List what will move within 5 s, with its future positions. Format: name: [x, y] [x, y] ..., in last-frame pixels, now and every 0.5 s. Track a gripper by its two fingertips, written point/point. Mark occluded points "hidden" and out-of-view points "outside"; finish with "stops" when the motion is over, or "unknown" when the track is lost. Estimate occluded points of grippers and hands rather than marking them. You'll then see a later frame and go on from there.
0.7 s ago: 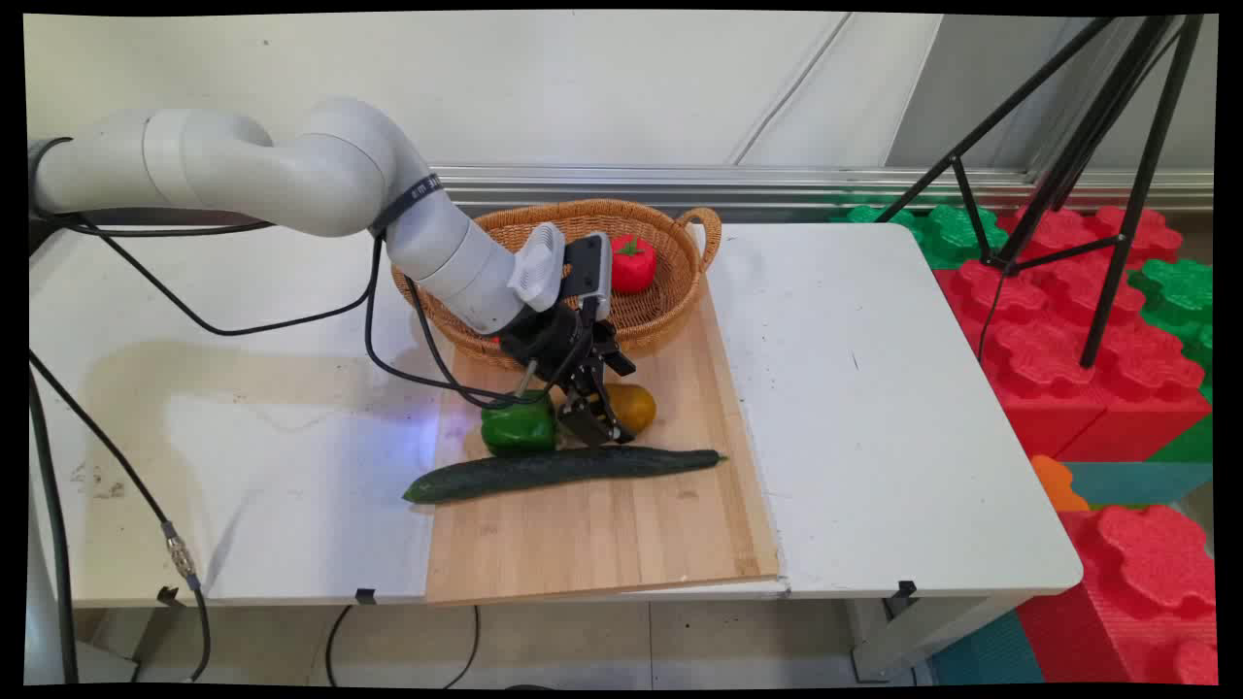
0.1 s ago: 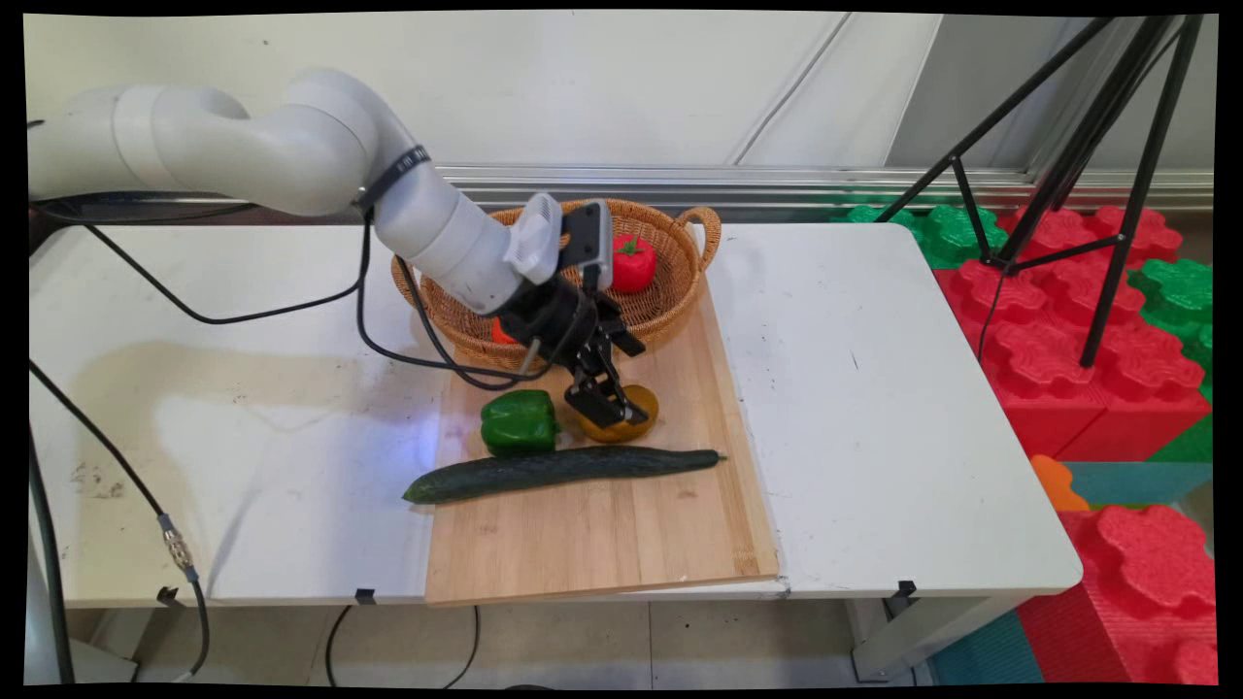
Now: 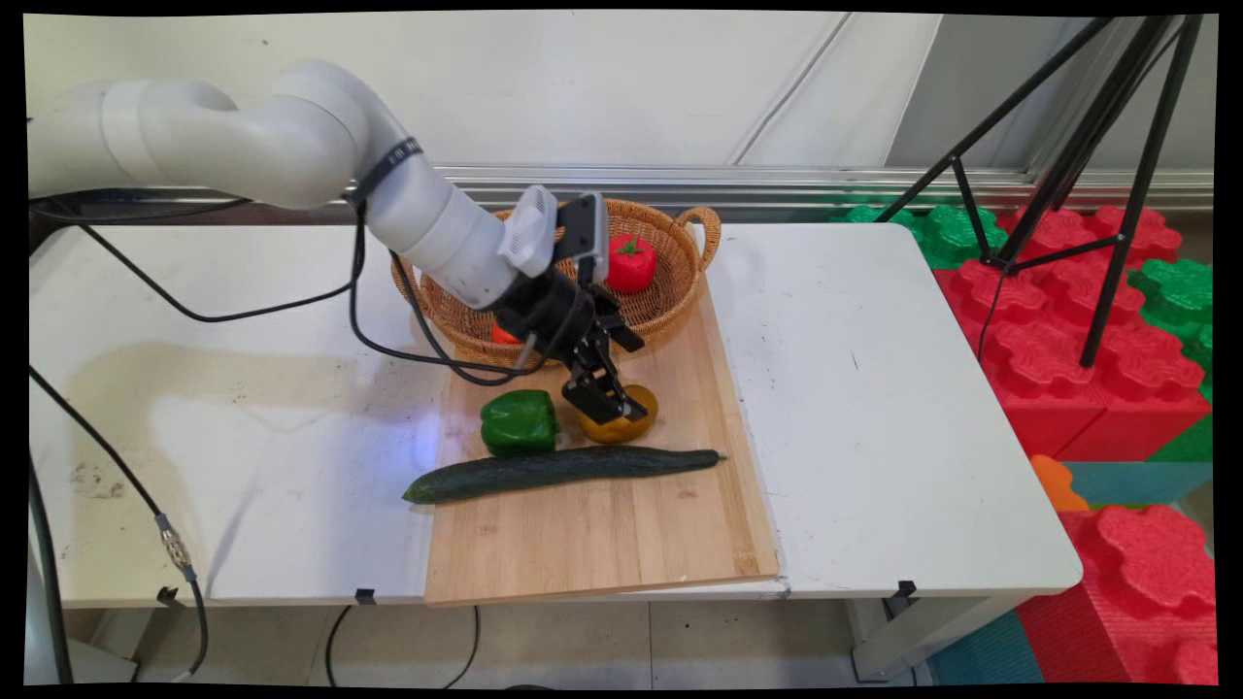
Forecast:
black robot gripper: [643, 414]/[641, 344] [588, 392]/[592, 319] [534, 371]/[544, 295] [458, 357]/[476, 280] [432, 373]/[449, 297] [426, 429]/[439, 352] [431, 477]/[439, 402] [451, 499]/[455, 426] [467, 501]/[469, 440] [475, 491]/[477, 449] [470, 477]/[473, 444]

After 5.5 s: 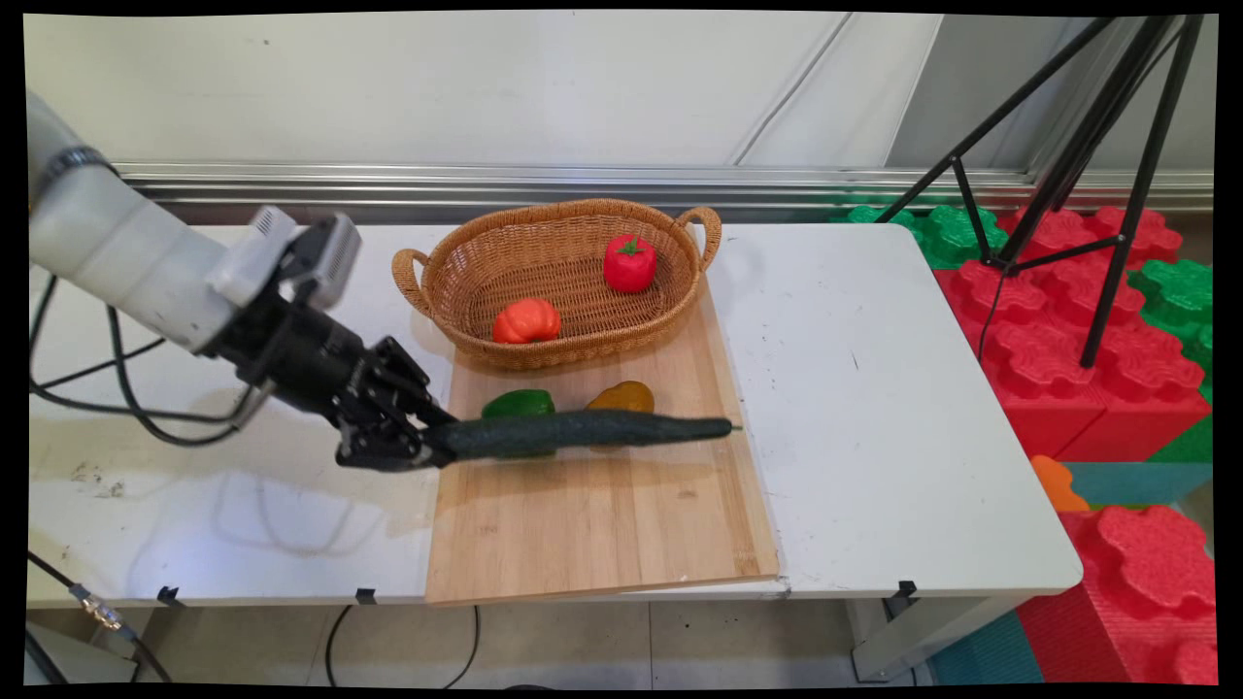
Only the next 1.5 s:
dark green cucumber: [554, 433] [544, 340] [545, 259] [548, 227]
black robot gripper: [449, 458]/[454, 421] [437, 373]/[442, 336] [450, 292]/[453, 259] [464, 256]/[466, 227]

